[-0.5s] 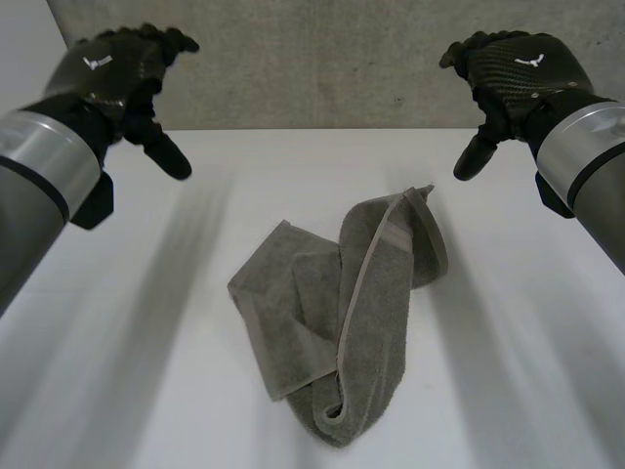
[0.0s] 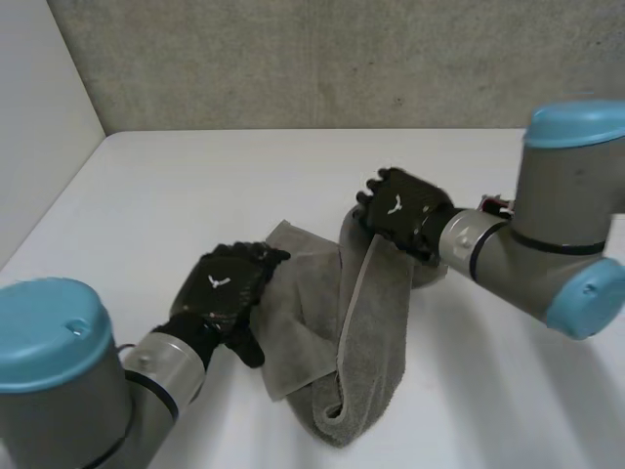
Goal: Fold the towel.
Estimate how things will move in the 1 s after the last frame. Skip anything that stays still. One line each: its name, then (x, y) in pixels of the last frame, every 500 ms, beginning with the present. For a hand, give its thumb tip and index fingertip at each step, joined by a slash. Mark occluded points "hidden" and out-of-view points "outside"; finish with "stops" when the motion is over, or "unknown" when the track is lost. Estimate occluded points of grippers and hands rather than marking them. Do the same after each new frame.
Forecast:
gray towel: (343, 307) (340, 297) (335, 210)
left robot hand: (256, 362)/(286, 256) (282, 364)/(310, 307) (222, 266)/(237, 216)
right robot hand: (392, 245)/(357, 215) (387, 229)/(361, 209) (448, 204)/(428, 172)

